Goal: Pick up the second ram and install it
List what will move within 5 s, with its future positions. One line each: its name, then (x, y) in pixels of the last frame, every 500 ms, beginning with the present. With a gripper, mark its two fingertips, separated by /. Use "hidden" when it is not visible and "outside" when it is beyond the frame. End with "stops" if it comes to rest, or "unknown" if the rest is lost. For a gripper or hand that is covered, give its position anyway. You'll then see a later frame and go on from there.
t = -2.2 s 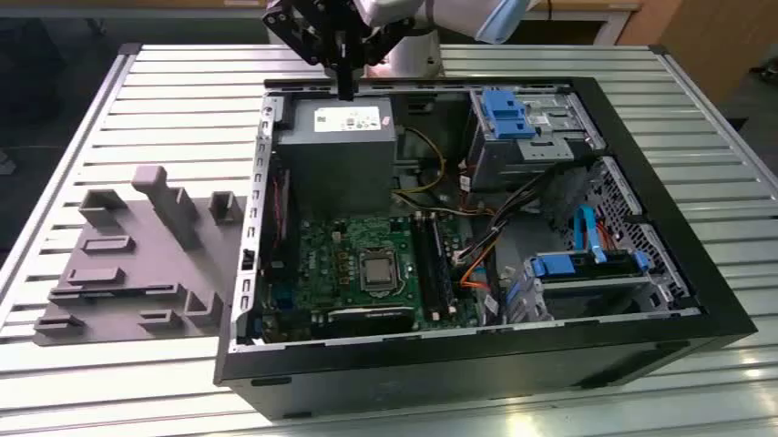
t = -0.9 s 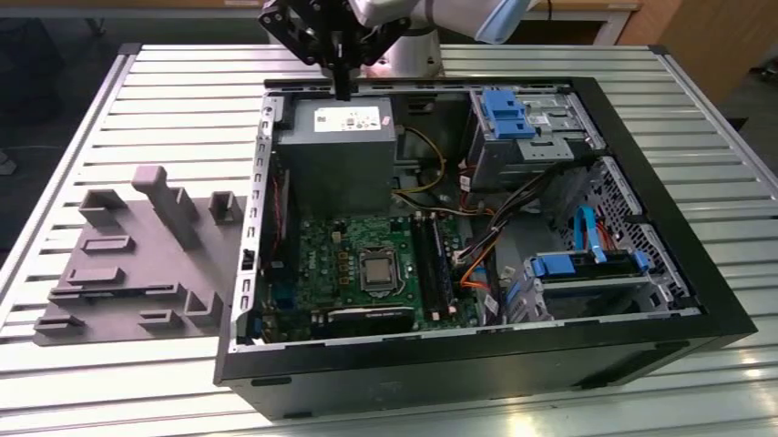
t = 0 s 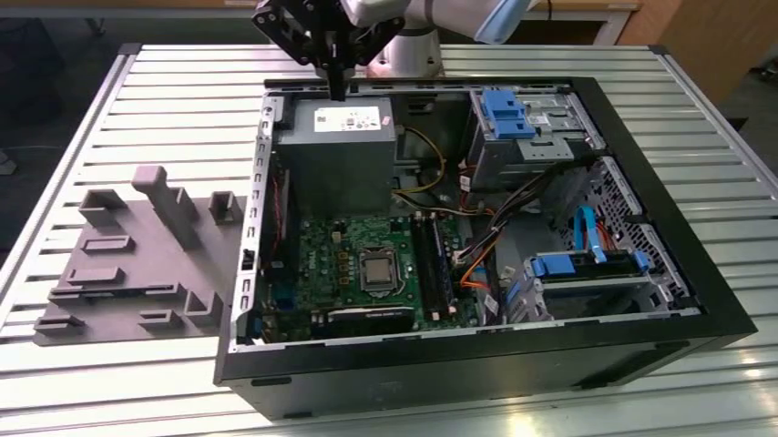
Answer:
gripper: (340, 98)/(340, 98) (337, 98)/(337, 98) (335, 98)/(334, 98) (333, 98)/(333, 98) (331, 98)/(331, 98) (329, 98)/(328, 98) (326, 98)/(326, 98) (323, 98)/(323, 98) (321, 98)/(320, 98) (318, 98)/(317, 98) (314, 98)/(314, 98)

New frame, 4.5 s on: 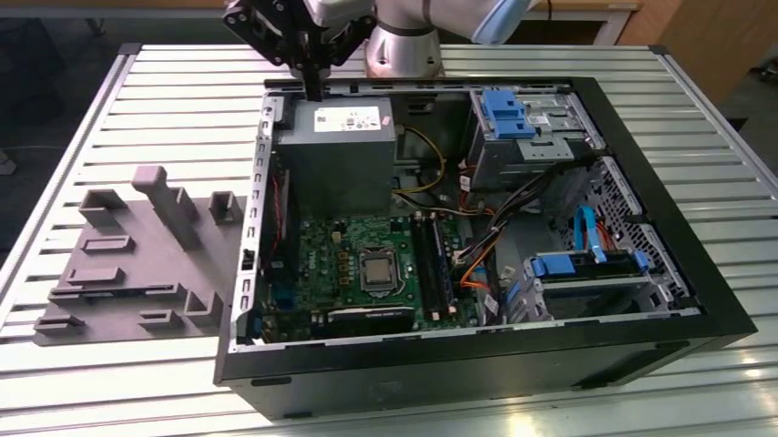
gripper: (318, 98)/(317, 98) (314, 98)/(314, 98) (312, 99)/(311, 99) (308, 99)/(308, 99) (306, 99)/(305, 99) (303, 99)/(302, 99) (301, 99)/(300, 99) (299, 99)/(298, 99) stops

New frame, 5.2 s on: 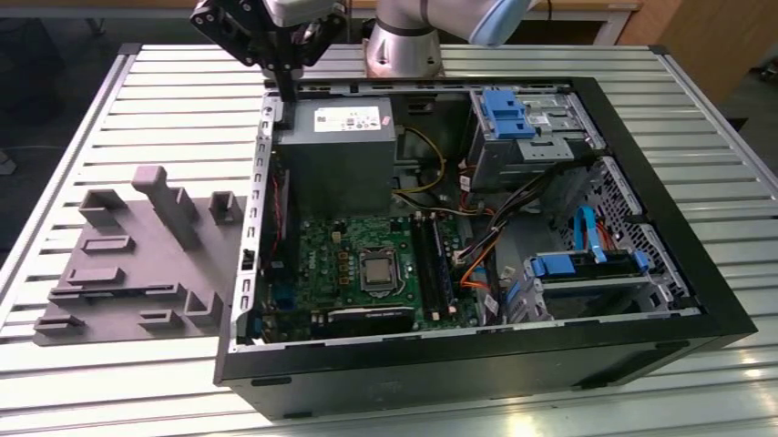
gripper: (293, 99)/(292, 99) (290, 99)/(290, 99) (289, 99)/(288, 99) (286, 99)/(286, 99) (283, 99)/(283, 99) (281, 99)/(280, 99) (279, 99)/(278, 99) (277, 100)/(276, 100) stops

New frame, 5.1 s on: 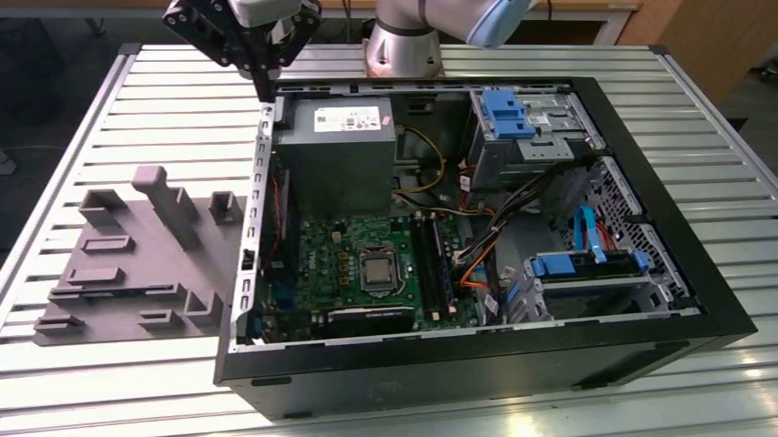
gripper: (271, 100)/(270, 100) (270, 100)/(269, 100) (268, 100)/(267, 100) (266, 100)/(265, 100) (264, 100)/(264, 100) (262, 100)/(262, 100) (260, 100)/(260, 100) (259, 100)/(258, 100) (256, 100)/(256, 100) stops

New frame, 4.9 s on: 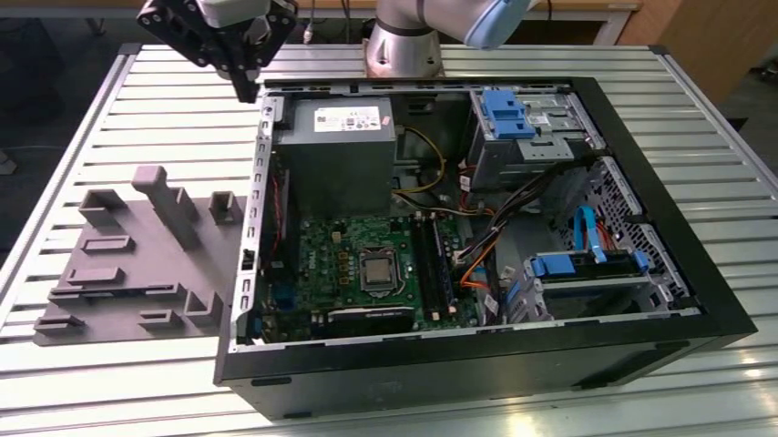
gripper: (252, 100)/(251, 100) (249, 100)/(249, 100) (246, 100)/(246, 100) (243, 100)/(243, 100) (240, 101)/(239, 101) (237, 101)/(237, 101) (235, 101)/(234, 101) (232, 101)/(231, 101) (230, 101)/(229, 101) stops

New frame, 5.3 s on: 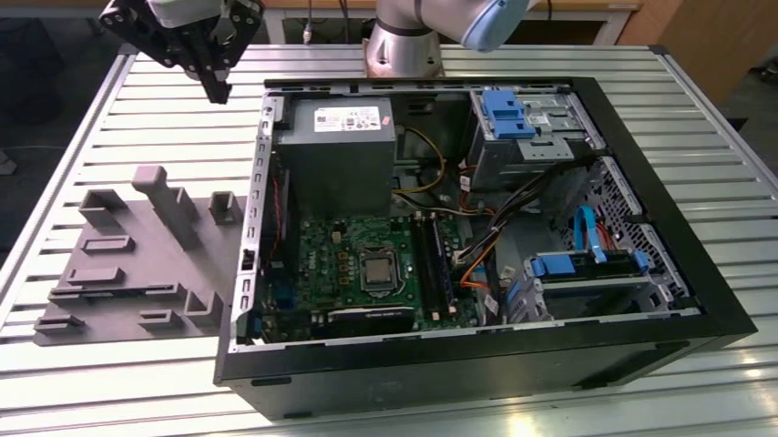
gripper: (223, 101)/(223, 101) (221, 101)/(220, 101) (219, 101)/(218, 101) (217, 101)/(216, 101) (215, 101)/(214, 101) (212, 101)/(212, 101) (210, 101)/(209, 101) (207, 102)/(207, 102) (204, 102)/(204, 102) (201, 102)/(200, 102) (198, 102)/(197, 102)

